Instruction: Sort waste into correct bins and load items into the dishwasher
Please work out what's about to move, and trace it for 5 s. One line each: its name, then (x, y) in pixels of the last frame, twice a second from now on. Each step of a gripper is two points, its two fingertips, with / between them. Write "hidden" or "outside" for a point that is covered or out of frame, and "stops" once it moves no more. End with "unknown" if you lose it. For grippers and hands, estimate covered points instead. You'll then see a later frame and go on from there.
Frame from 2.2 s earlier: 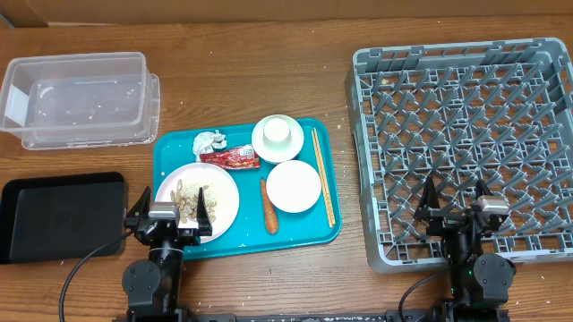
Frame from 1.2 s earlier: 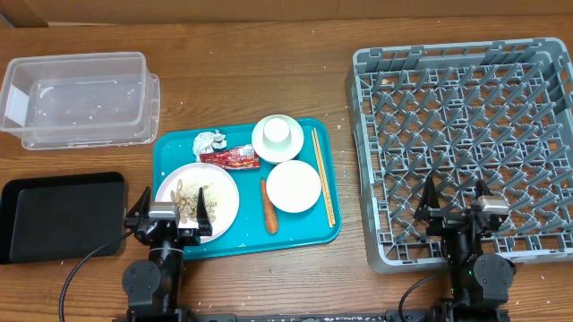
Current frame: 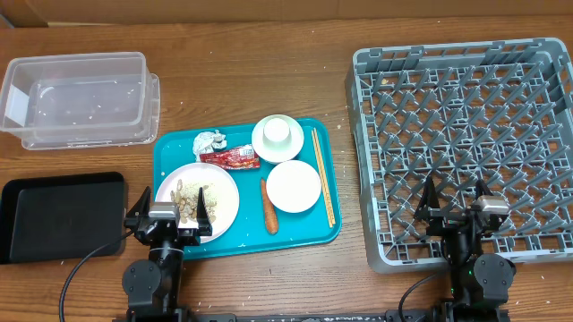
robot's right gripper: (429, 179)/(478, 182) (429, 179)/(478, 182) (427, 177)/(476, 179) (379, 223)/(403, 186) (384, 210)/(402, 182) (342, 174)/(378, 169) (257, 189)/(300, 173) (256, 188)/(291, 180) (256, 177)/(287, 173) (263, 184)/(287, 181) (273, 185)/(283, 184)

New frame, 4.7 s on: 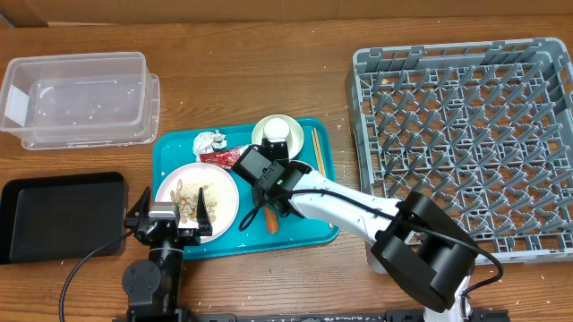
pale pink bowl: (294, 186) (297, 185) (303, 181) (333, 161) (426, 112) (483, 83) (472, 94) (479, 96) (486, 99) (489, 107) (493, 115)
robot's right gripper: (267, 184)/(284, 182) (275, 186)/(281, 185) (278, 183)/(278, 183) (304, 169)/(304, 169) (445, 80)/(445, 80) (483, 76)/(483, 76) (476, 85)/(476, 85) (490, 87)/(490, 87) (489, 88)/(489, 89) (516, 91)/(515, 95) (532, 113)/(534, 126)

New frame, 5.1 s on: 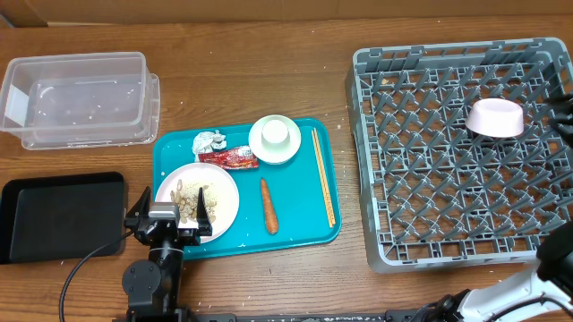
small white cup: (275, 134) (275, 134) (275, 134) (275, 134) (275, 134) hidden hidden (560, 120) (552, 134) (545, 147) (541, 156)
robot's right gripper: (546, 104)/(550, 122) (436, 79)/(470, 98) (285, 117)/(330, 114) (266, 129)/(306, 126) (263, 133)/(297, 130) (272, 139)/(296, 136) (348, 66)/(379, 69) outside (556, 127)/outside (526, 102)/(551, 138) (321, 120)/(362, 118)

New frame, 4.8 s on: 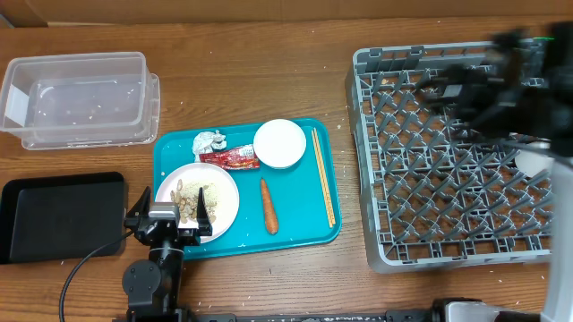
white bowl: (279, 143) (269, 126) (258, 108) (252, 97) hidden (252, 97) (252, 97) (252, 97) (252, 96) (294, 83) (399, 50)
robot's right gripper: (407, 97)/(445, 109) (263, 159)/(302, 148) (267, 180)/(302, 166) (252, 148)/(292, 133) (256, 83)/(294, 79) (265, 73)/(297, 72) (263, 93)/(293, 93) (269, 102)/(293, 102) (281, 102)/(283, 102) (296, 88)/(296, 88) (469, 35)/(469, 36)

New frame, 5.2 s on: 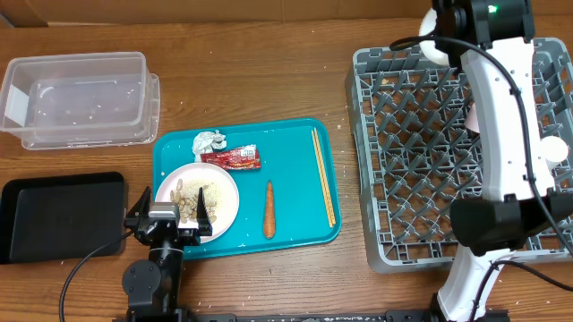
white bowl: (441, 38) (461, 78) (479, 84) (480, 90) (467, 92) (442, 91) (421, 101) (412, 119) (431, 124) stops
robot's right gripper: (489, 52)/(489, 52) (497, 94)/(497, 94) (493, 100)/(493, 100) (495, 103)/(495, 103) (488, 107)/(488, 107) (458, 108)/(458, 108) (445, 114)/(445, 114) (447, 130)/(457, 133) (445, 118)/(486, 132) (396, 110)/(437, 115) (391, 128)/(418, 127)

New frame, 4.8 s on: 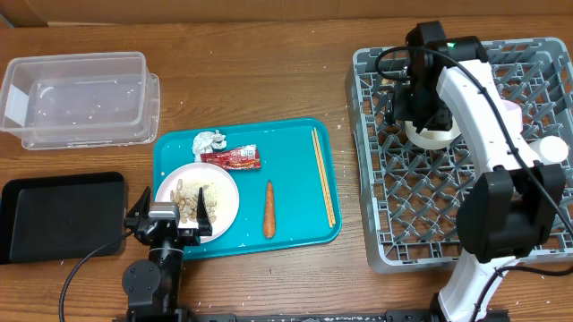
white bowl: (432, 124) (428, 115) (424, 106) (418, 102) (412, 97) (407, 94) (403, 93) (400, 92) (404, 98) (414, 109) (420, 123)
robot's right gripper: (393, 126)/(428, 128) (402, 127)/(404, 127) (399, 87)/(399, 87) (399, 74)/(399, 74) (384, 86)/(384, 86) (413, 82)/(413, 82) (406, 84)/(406, 84) (402, 84)/(402, 84) (402, 86)/(402, 86) (429, 96)/(430, 99) (499, 90)/(517, 112)

